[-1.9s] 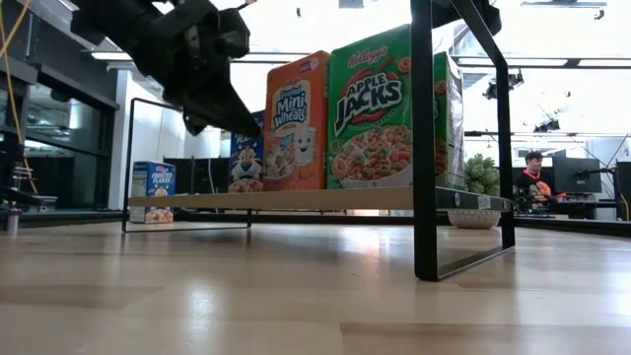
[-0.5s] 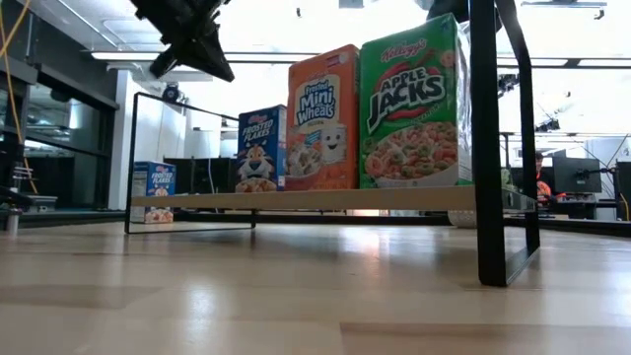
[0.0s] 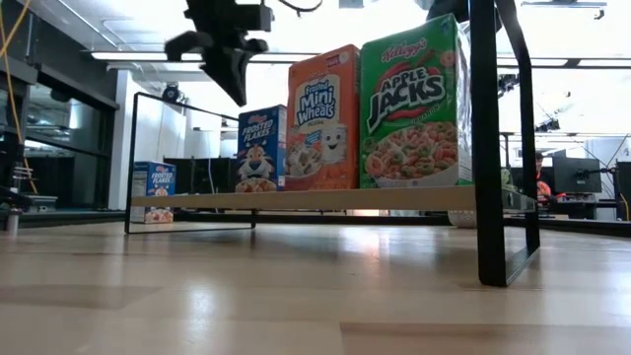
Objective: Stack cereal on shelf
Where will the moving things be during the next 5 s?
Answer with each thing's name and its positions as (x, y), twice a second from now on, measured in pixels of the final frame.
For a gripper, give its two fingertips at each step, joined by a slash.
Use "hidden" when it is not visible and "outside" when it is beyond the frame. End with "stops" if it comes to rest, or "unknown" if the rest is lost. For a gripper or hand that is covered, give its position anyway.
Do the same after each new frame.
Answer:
blue Frosted Flakes box: (261, 150) (261, 150) (261, 150) (264, 149) (270, 149) (275, 148) (279, 147) (282, 147) stops
robot's left gripper: (243, 106)/(243, 106) (257, 118)/(257, 118) (251, 123)/(251, 123) (250, 141)/(250, 141) (256, 140)/(256, 140) (266, 134)/(266, 134) (275, 131)/(275, 131) (254, 62)/(254, 62) (164, 110)/(172, 112) (152, 127)/(179, 131) (138, 161)/(167, 170)

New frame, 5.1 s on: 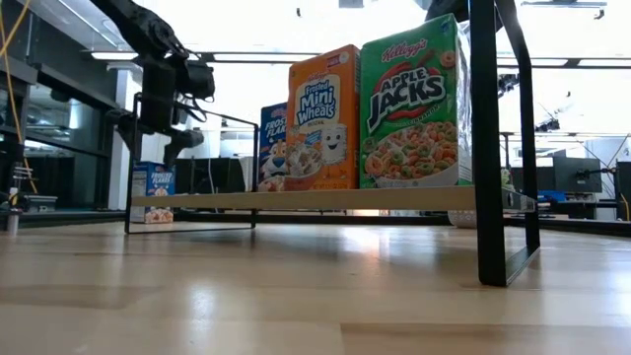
blue Frosted Flakes box: (153, 192) (153, 191) (167, 159) (225, 27) (228, 21) (232, 74) (245, 123) (252, 137) (256, 138) (263, 140) (266, 141)
robot's left gripper: (139, 163)/(167, 172) (140, 178)/(166, 185) (158, 161)/(168, 163) (218, 14)/(221, 5) outside (240, 58)/(220, 56) (258, 98)/(239, 100) (265, 116)/(246, 119) (271, 114)/(241, 119) (287, 79)/(259, 84) (257, 14)/(257, 2)

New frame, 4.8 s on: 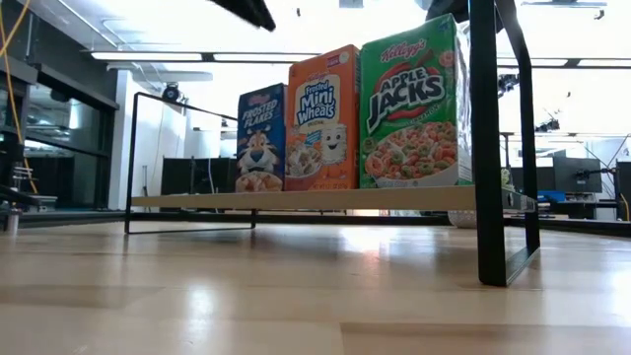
robot's left gripper: (277, 34)/(262, 33) (215, 4)/(215, 0) outside (154, 19)/(154, 19) (158, 39)/(158, 39) (158, 42)/(158, 42) (159, 42)/(158, 42) (160, 48)/(160, 48) (160, 48)/(159, 47) (160, 48)/(159, 47) (162, 65)/(162, 64)
robot's right gripper: (418, 34)/(418, 34) (418, 35)/(418, 35) (398, 7)/(398, 7) outside outside outside (505, 40)/(505, 40) (494, 83)/(494, 83) stops

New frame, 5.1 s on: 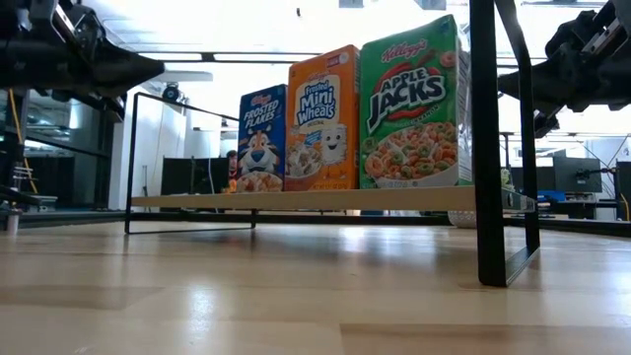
robot's left gripper: (162, 66)/(162, 65) (162, 69)/(162, 68) (162, 69)/(162, 68) (162, 69)/(162, 68) (162, 69)/(162, 68) (162, 69)/(162, 68) (161, 67)/(161, 67) (148, 67)/(147, 66) (140, 68)/(140, 68) stops

